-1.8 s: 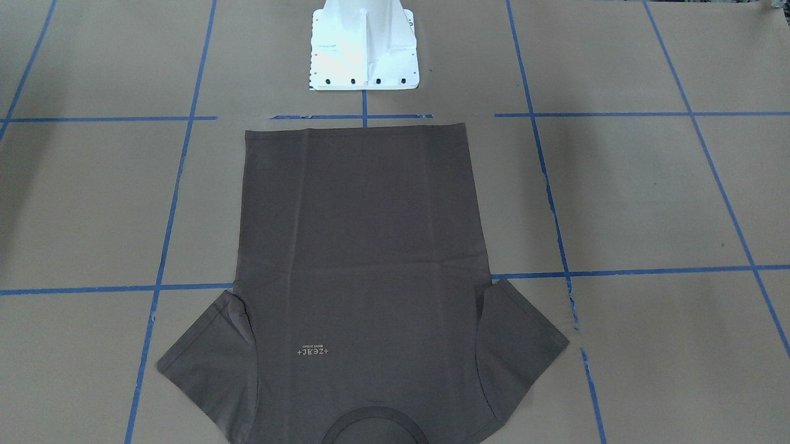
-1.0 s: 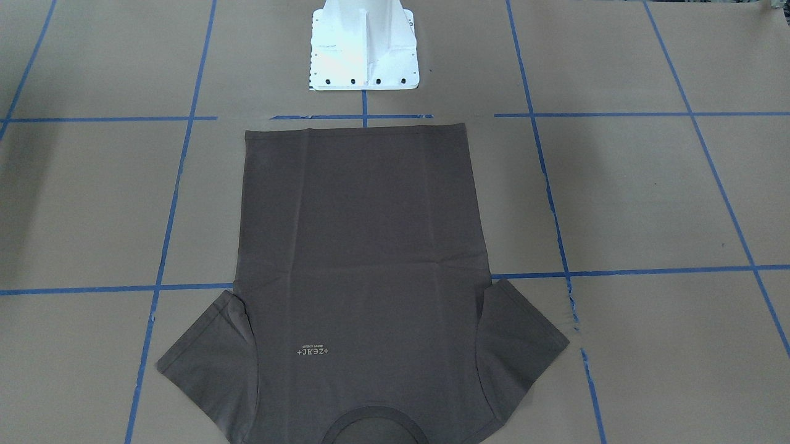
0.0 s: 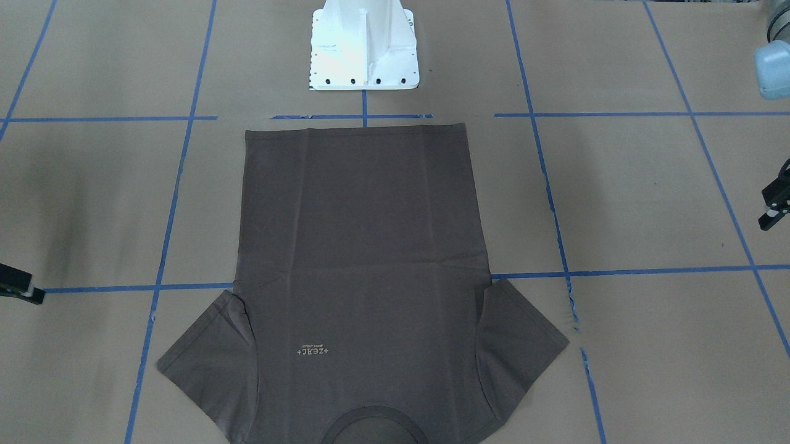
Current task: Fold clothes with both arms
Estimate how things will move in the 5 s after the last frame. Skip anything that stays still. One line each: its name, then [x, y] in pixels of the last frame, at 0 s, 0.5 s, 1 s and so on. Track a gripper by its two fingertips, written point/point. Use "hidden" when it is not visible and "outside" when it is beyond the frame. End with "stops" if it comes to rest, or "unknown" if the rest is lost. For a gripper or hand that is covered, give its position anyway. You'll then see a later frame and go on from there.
robot's left gripper: outside/[764, 227] outside/[739, 237] outside/[730, 243] outside/[731, 242] outside/[731, 243] outside/[730, 243] outside/[729, 245] outside/[731, 246] outside/[732, 246] outside/[731, 254] [700, 307]/[650, 299]
robot's right gripper: [36, 296]/outside [160, 343]/[112, 342] [185, 366]/[137, 364] [184, 367]/[138, 369] [184, 365]/[150, 367] [179, 366]/[156, 367] [177, 368]/[176, 368] [241, 374]/[240, 374] [312, 354]/[312, 354] [328, 348]/[306, 353] [298, 314]/[245, 321]

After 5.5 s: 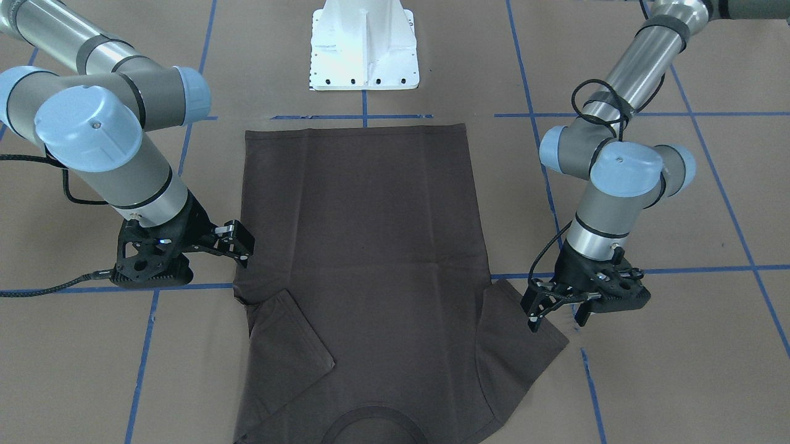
robot's left gripper: [578, 324]/[534, 328] [580, 337]/[538, 344] [588, 347]/[547, 356] [584, 346]/[542, 353] [577, 343]/[539, 350] [566, 347]/[547, 351] [549, 347]/[548, 347] [483, 349]/[482, 350] [426, 346]/[421, 347] [434, 322]/[388, 327] [478, 246]/[431, 243]
robot's right gripper: [244, 264]/[190, 268] [239, 260]/[186, 265] [236, 259]/[193, 266] [233, 258]/[184, 265] [227, 258]/[175, 263] [227, 258]/[175, 263] [226, 257]/[174, 263] [226, 256]/[174, 262] [225, 257]/[173, 262] [221, 256]/[169, 261] [229, 193]/[185, 194]

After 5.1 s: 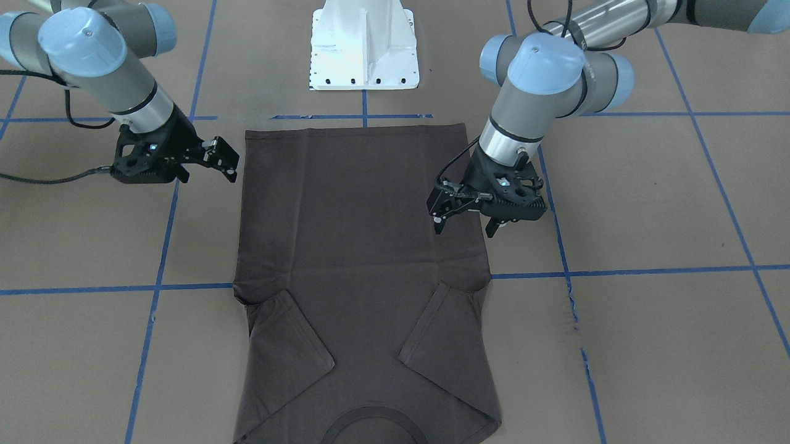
robot's left gripper: [485, 236]/[438, 232] [496, 216]/[449, 210] [496, 215]/[449, 209] [498, 215]/[451, 209] [500, 216]/[452, 210] [501, 216]/[453, 210] [501, 217]/[454, 212] [497, 209]/[453, 206] [451, 143]/[416, 149] [474, 122]/[442, 133] [475, 119]/[445, 131]
robot's right gripper: [234, 179]/[190, 180] [262, 130]/[223, 128] [269, 128]/[230, 126] [268, 130]/[231, 128] [265, 134]/[229, 132] [260, 136]/[237, 135] [252, 134]/[251, 134] [255, 135]/[255, 135] [261, 131]/[260, 131] [267, 128]/[267, 128] [269, 128]/[269, 128]

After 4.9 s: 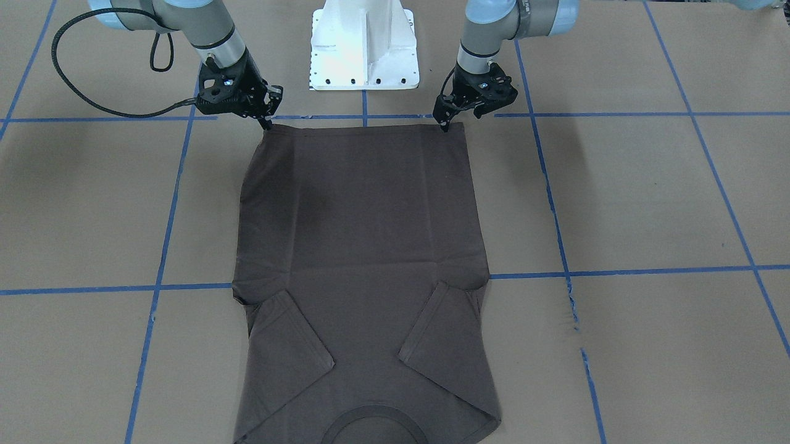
dark brown t-shirt: [364, 294] [364, 294] [365, 293] [371, 280] [379, 261] [384, 244] [385, 249] [388, 270] [391, 291] [390, 295] [390, 298]
robot's left gripper: [475, 119]/[444, 131] [472, 122]/[445, 133] [458, 128]/[454, 129] [456, 123]/[455, 123] [468, 79]/[467, 79] [465, 52]/[464, 53] [467, 103]/[466, 103] [497, 197]/[495, 197] [520, 230]/[518, 230] [529, 272]/[528, 273] [539, 305]/[538, 305]
robot's right gripper: [269, 128]/[269, 128] [269, 127]/[269, 128] [269, 127]/[269, 127] [268, 126]/[268, 126] [267, 94]/[267, 94] [269, 74]/[269, 74] [267, 122]/[267, 123] [253, 212]/[253, 212] [247, 288]/[247, 287] [243, 314]/[243, 314] [257, 335]/[256, 335]

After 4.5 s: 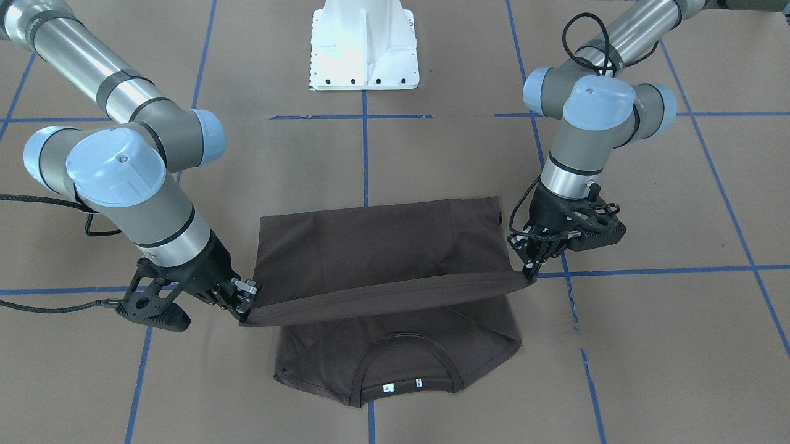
dark brown t-shirt: [390, 295] [390, 298] [390, 302] [390, 303] [390, 303] [391, 303] [391, 303] [391, 303] [386, 298] [373, 283] [323, 223]
robot's left gripper: [529, 275]/[528, 275] [540, 306]/[539, 307] [544, 319]/[543, 319] [541, 321]/[540, 322] [537, 321]/[534, 321] [555, 312]/[520, 323] [559, 302]/[515, 315] stops
robot's right gripper: [245, 315]/[244, 315] [257, 337]/[256, 337] [252, 353]/[251, 353] [256, 353]/[256, 352] [264, 347]/[262, 346] [281, 342]/[241, 335] [285, 272]/[244, 268] [289, 245]/[252, 243] [280, 240]/[267, 239] [262, 208]/[261, 208] [233, 105]/[232, 105]

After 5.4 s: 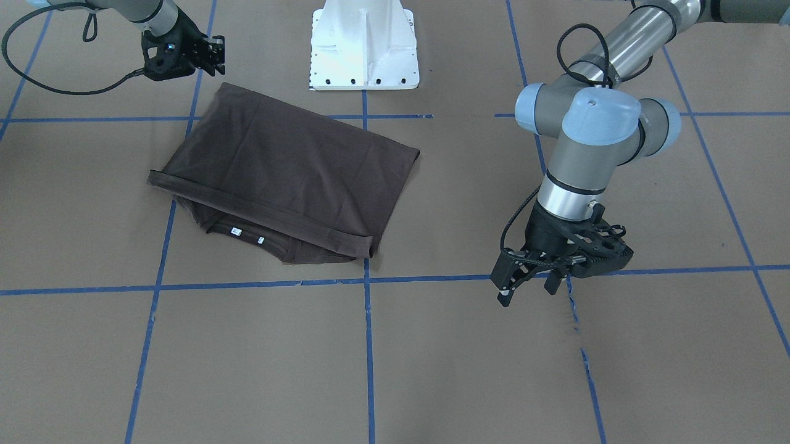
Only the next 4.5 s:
dark brown t-shirt: [286, 180] [286, 180] [286, 180] [286, 180] [294, 183] [310, 191] [327, 198] [343, 211] [357, 234] [369, 253]
robot's left gripper: [547, 293]/[504, 303] [473, 209]/[440, 218] [426, 144]/[398, 157] [420, 140]/[395, 153] [417, 146]/[400, 155] [409, 154]/[409, 154] [428, 177]/[428, 177] [469, 266]/[468, 266] [455, 343]/[455, 343] [475, 356]/[450, 362]
robot's right gripper: [224, 73]/[216, 74] [223, 89]/[188, 96] [222, 101]/[184, 108] [219, 104]/[181, 111] [218, 105]/[180, 112] [217, 105]/[179, 112] [216, 106]/[179, 112] [216, 106]/[178, 113] [220, 106]/[182, 114] [218, 118]/[180, 123]

